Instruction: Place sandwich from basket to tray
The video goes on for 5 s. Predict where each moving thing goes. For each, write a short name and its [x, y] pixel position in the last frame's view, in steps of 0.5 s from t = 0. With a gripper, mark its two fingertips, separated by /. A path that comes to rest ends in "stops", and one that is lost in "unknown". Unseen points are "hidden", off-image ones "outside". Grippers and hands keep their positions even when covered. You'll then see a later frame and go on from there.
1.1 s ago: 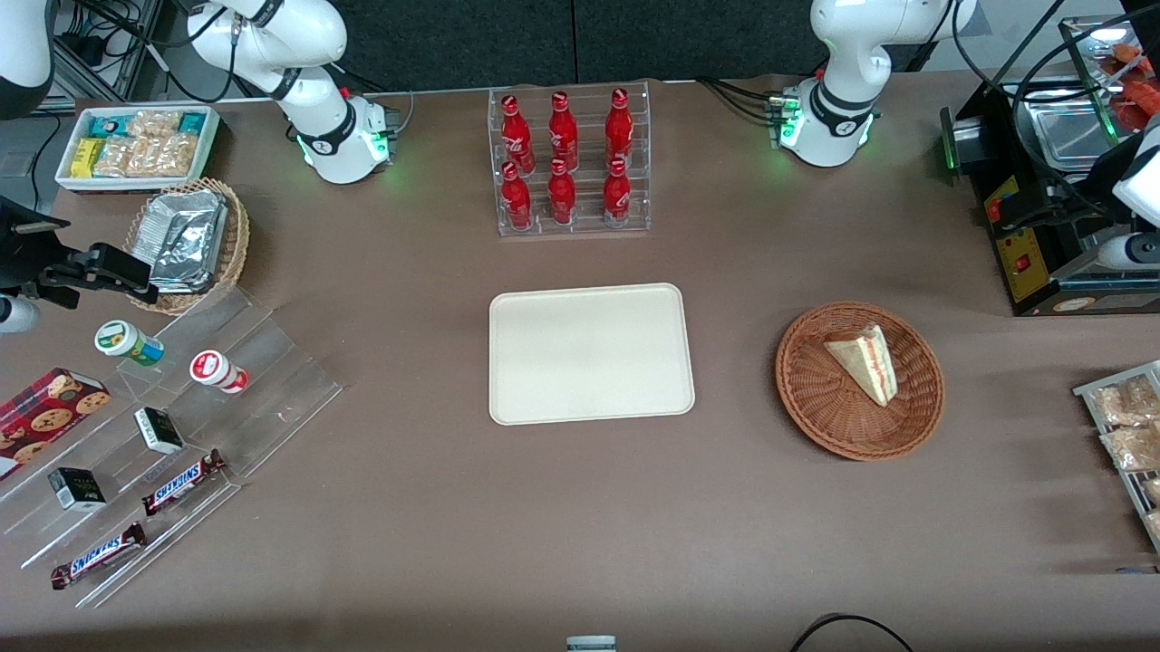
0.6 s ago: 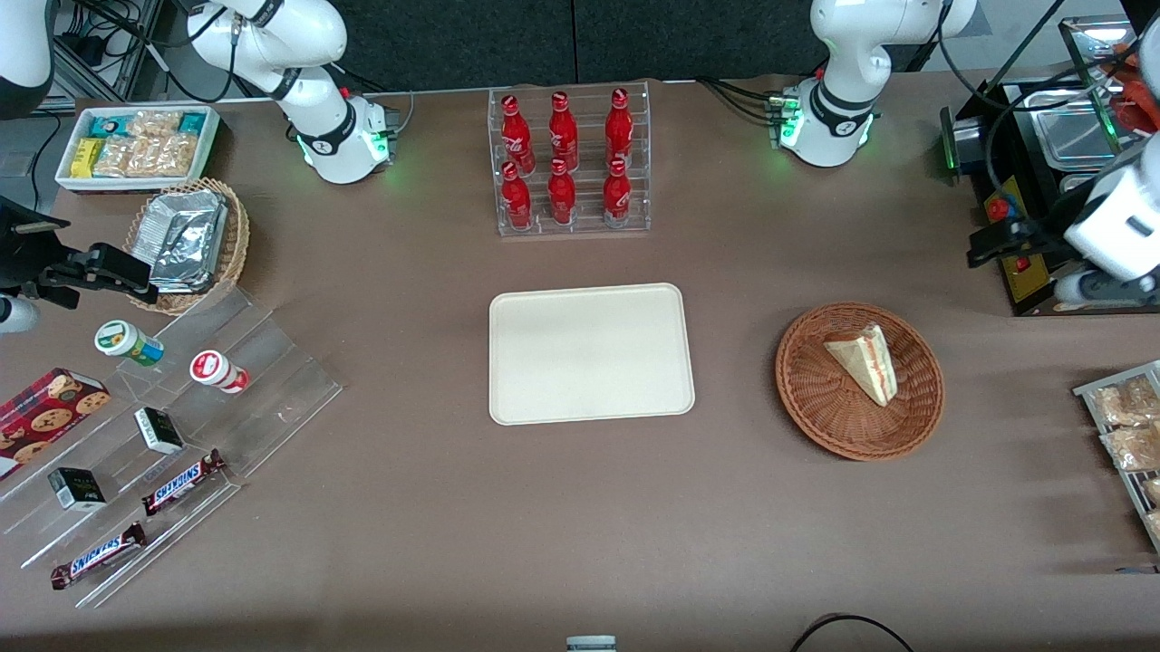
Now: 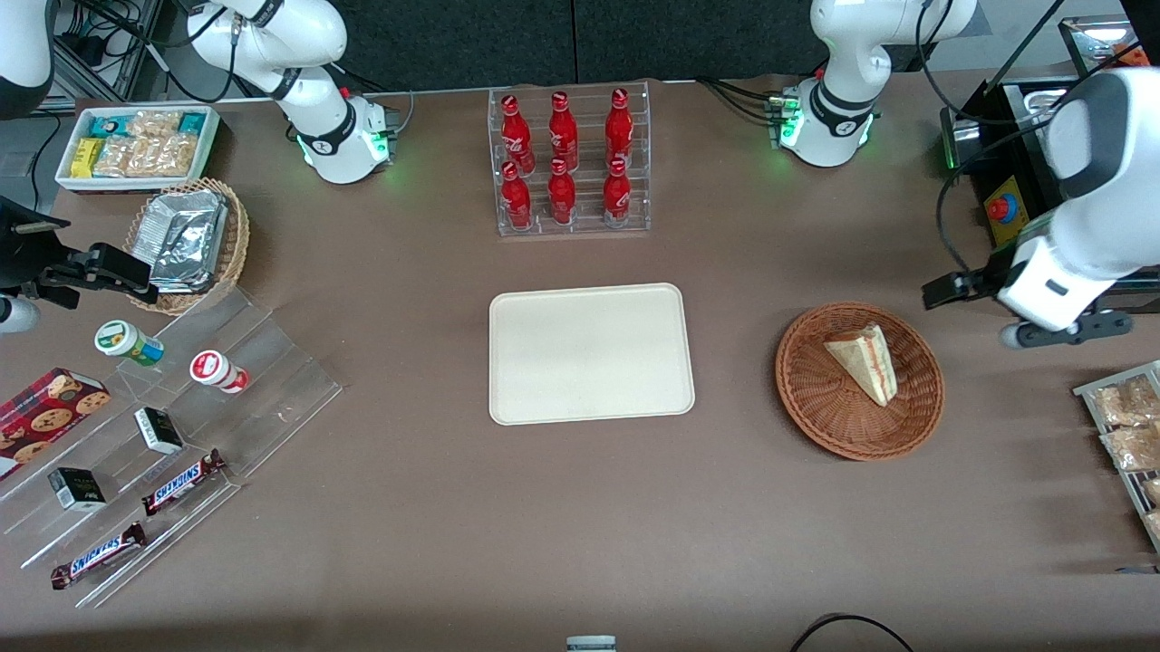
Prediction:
wedge sandwich: [866, 362] [866, 362] [866, 362] [866, 362] [866, 362] [871, 359] [860, 348] [770, 339] [658, 333] [620, 338] [598, 349]
gripper: [928, 303]/[990, 294] [883, 343]/[933, 324] [864, 356]/[906, 334] [851, 363]/[886, 337] [852, 356]/[871, 341] [862, 348]/[870, 342] [869, 325]/[878, 322] [762, 310]/[773, 308] [651, 303]/[661, 302] [614, 311]/[624, 310] [591, 325]/[600, 325]

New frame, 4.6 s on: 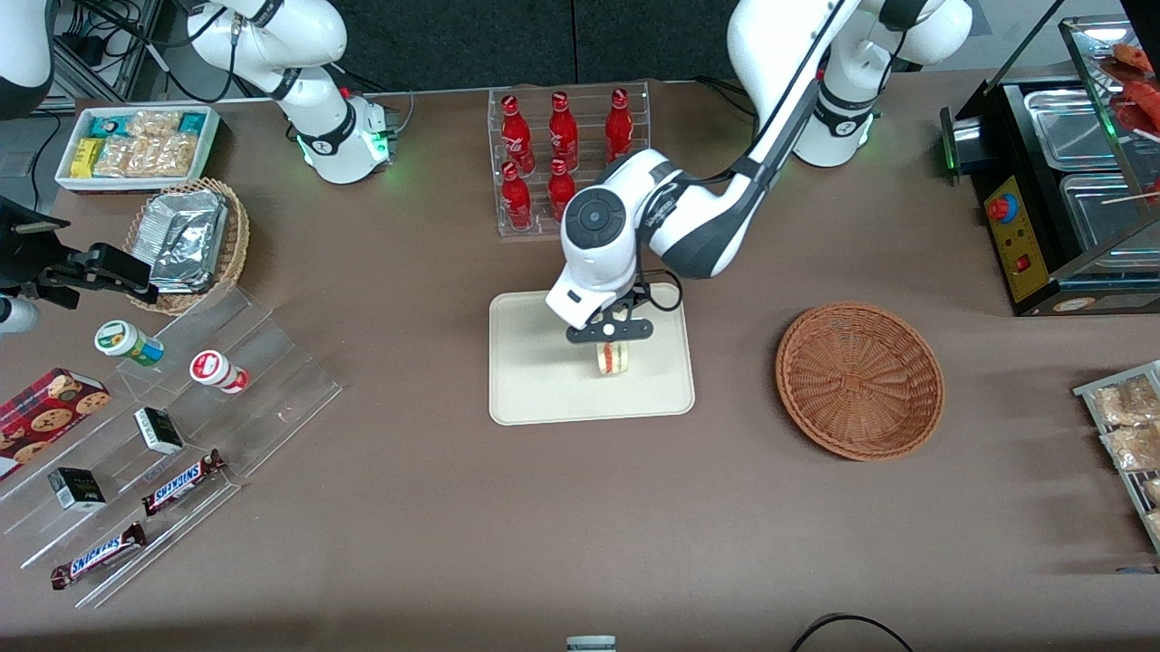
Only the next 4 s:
wedge sandwich: [611, 340] [592, 352] [578, 356] stops
gripper: [607, 313]/[617, 312] [584, 330]/[593, 330] [576, 339]/[585, 338] [569, 334]/[578, 334] [564, 335]/[582, 334] [549, 335]/[598, 332] [600, 364]/[652, 355] [708, 373]/[765, 367] [795, 348]/[856, 346]

